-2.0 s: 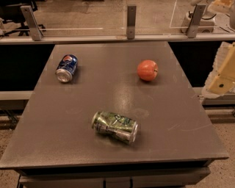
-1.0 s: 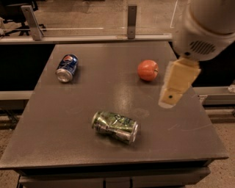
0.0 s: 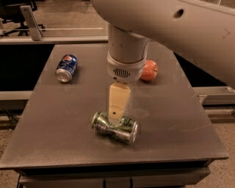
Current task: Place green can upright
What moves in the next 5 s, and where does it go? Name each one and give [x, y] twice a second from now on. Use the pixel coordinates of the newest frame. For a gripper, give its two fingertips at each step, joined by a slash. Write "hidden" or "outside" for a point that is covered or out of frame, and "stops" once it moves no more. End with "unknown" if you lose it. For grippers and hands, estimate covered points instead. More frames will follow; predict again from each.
green can: [115, 127] [115, 127] [115, 127] [115, 127] [115, 127] [115, 127] [115, 127] [116, 124] [117, 121] [122, 103] [126, 96]
robot gripper: [114, 122]/[125, 61] [103, 127]/[118, 69] [98, 129]/[116, 73] [96, 132]/[115, 77] [94, 138]/[113, 84] [91, 143]/[111, 91] [94, 142]/[109, 104] [97, 135]/[108, 106] [99, 128]/[108, 109] [104, 107]/[112, 89] [108, 99]/[116, 82]

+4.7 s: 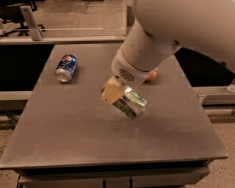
green can: [124, 99] [128, 95] [134, 88] [141, 81] [148, 86] [153, 94] [154, 95] [160, 97] [171, 103] [179, 110] [179, 112]
robot gripper: [106, 102]/[114, 84] [110, 98]/[118, 81] [119, 89]/[126, 73] [130, 79]/[135, 63] [142, 86]/[143, 66] [151, 96]/[149, 74] [153, 98]/[149, 75] [159, 100]/[154, 77] [170, 107]/[165, 84] [178, 116]/[172, 91] [189, 129]/[176, 84]

